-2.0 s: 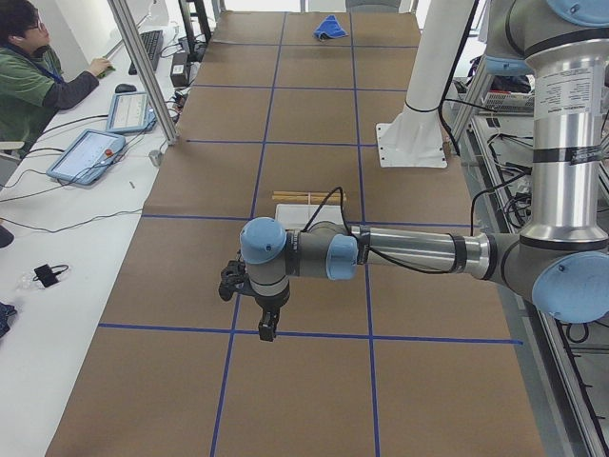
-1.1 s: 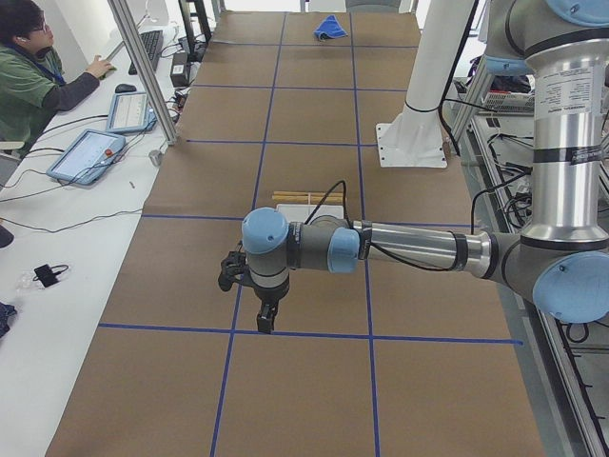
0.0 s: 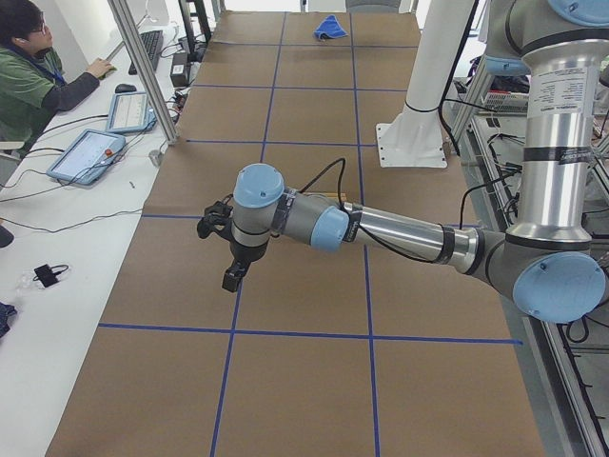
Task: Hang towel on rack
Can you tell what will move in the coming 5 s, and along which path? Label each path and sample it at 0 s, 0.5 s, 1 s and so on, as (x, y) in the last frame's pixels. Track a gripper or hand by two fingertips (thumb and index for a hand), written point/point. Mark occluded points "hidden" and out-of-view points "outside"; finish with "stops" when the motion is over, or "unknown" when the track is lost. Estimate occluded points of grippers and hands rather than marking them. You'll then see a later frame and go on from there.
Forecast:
blue and grey towel: (330, 28) (330, 28) (330, 28) (330, 28) (330, 28) (330, 28) (326, 29) (316, 32) (299, 36) (282, 40) (274, 52)
robot's left gripper: (233, 286)/(251, 258) (231, 283)/(250, 255) (230, 281)/(249, 254) (229, 281)/(249, 253) (229, 280)/(249, 253) (229, 280)/(249, 253) (229, 282)/(249, 255) (228, 279)/(248, 252) (217, 252)/(237, 226) (227, 204)/(237, 174) (242, 166)/(242, 138)
robot's right gripper: (306, 9)/(302, 1) (313, 26)/(308, 18) (318, 31)/(313, 22) (321, 34)/(316, 26) (323, 37)/(318, 30) (321, 37)/(320, 35) (317, 33)/(317, 32) (307, 24)/(307, 23) (289, 17)/(289, 17) (274, 15)/(273, 15) (266, 26)/(266, 26)

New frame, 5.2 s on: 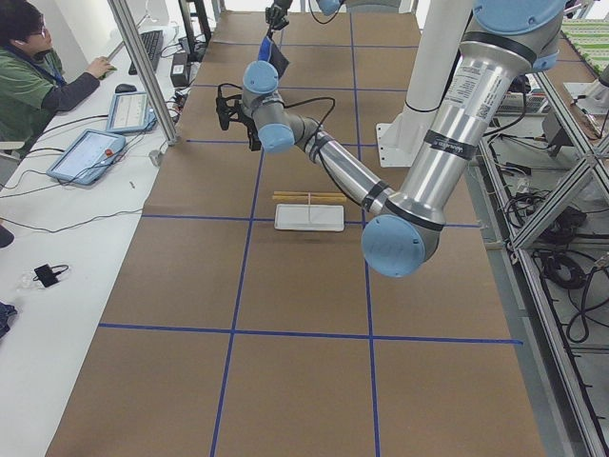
blue and grey towel: (272, 60) (275, 70) (278, 79) (282, 87) (284, 91) (284, 92) (280, 103) (276, 115) (278, 123) (284, 129) (287, 146)
robot's left gripper: (251, 148)/(246, 122) (264, 124)/(253, 101) (272, 110)/(257, 89) (280, 104)/(264, 85) (281, 97)/(267, 82) (279, 94)/(269, 83) (272, 87)/(272, 87) (271, 87)/(271, 87) (269, 88)/(269, 88) (275, 99)/(274, 99) (279, 119)/(279, 118)
robot's right gripper: (267, 37)/(267, 37) (269, 57)/(269, 57) (274, 65)/(274, 64) (277, 66)/(277, 66) (278, 64)/(278, 64) (281, 63)/(280, 63) (287, 62)/(287, 62) (295, 65)/(293, 64) (295, 65)/(288, 59) (279, 53)/(276, 42) (272, 33)/(268, 23)

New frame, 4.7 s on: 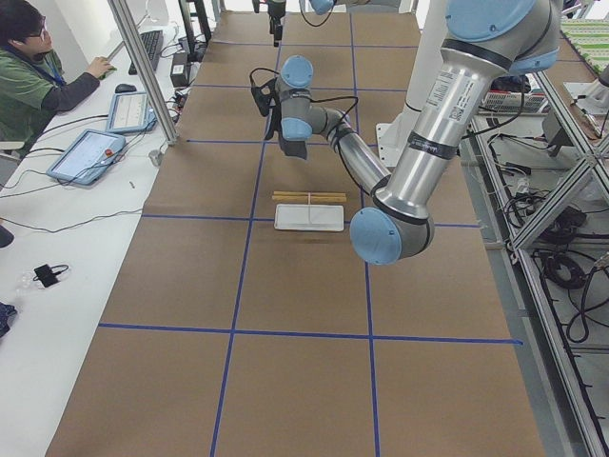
blue and grey towel: (286, 131) (287, 155) (285, 176) (283, 194) (284, 199) (285, 205) stops
seated person's hand: (107, 60)/(115, 68) (107, 60)/(115, 68) (107, 60)/(115, 68) (106, 60)/(114, 67) (105, 60)/(112, 67) (104, 59)/(111, 66) (86, 57)/(92, 63) (57, 53)/(63, 58) (70, 54)/(76, 61) (88, 56)/(95, 64) (90, 55)/(97, 62)
robot's left gripper: (277, 105)/(277, 105) (280, 133)/(280, 132) (287, 175)/(287, 174) (276, 204)/(276, 204) (272, 221)/(274, 218) (266, 233)/(275, 209) (249, 261)/(261, 236) (236, 313)/(250, 286) (251, 353)/(263, 321) (260, 358)/(272, 324) (268, 347)/(277, 312)
robot's right gripper: (275, 47)/(271, 35) (274, 27)/(269, 17) (285, 16)/(280, 7) (286, 15)/(280, 6) (286, 15)/(281, 6) (291, 17)/(286, 8) (299, 16)/(295, 8) (306, 15)/(303, 7) stops

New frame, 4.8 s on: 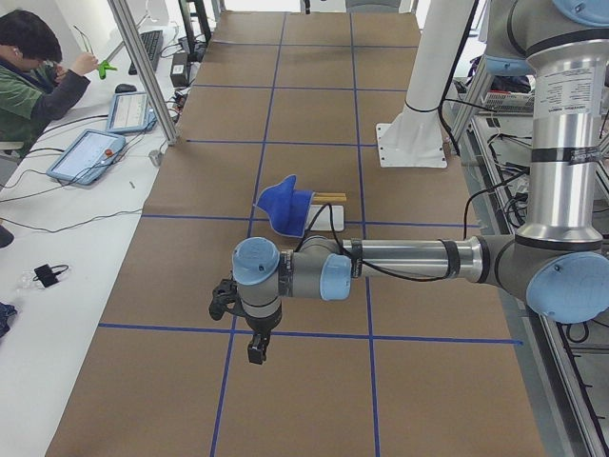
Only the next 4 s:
robot's left gripper: (264, 354)/(274, 319) (269, 336)/(279, 302) (268, 331)/(278, 298) (268, 332)/(279, 299) (268, 332)/(279, 299) (270, 334)/(280, 300) stops

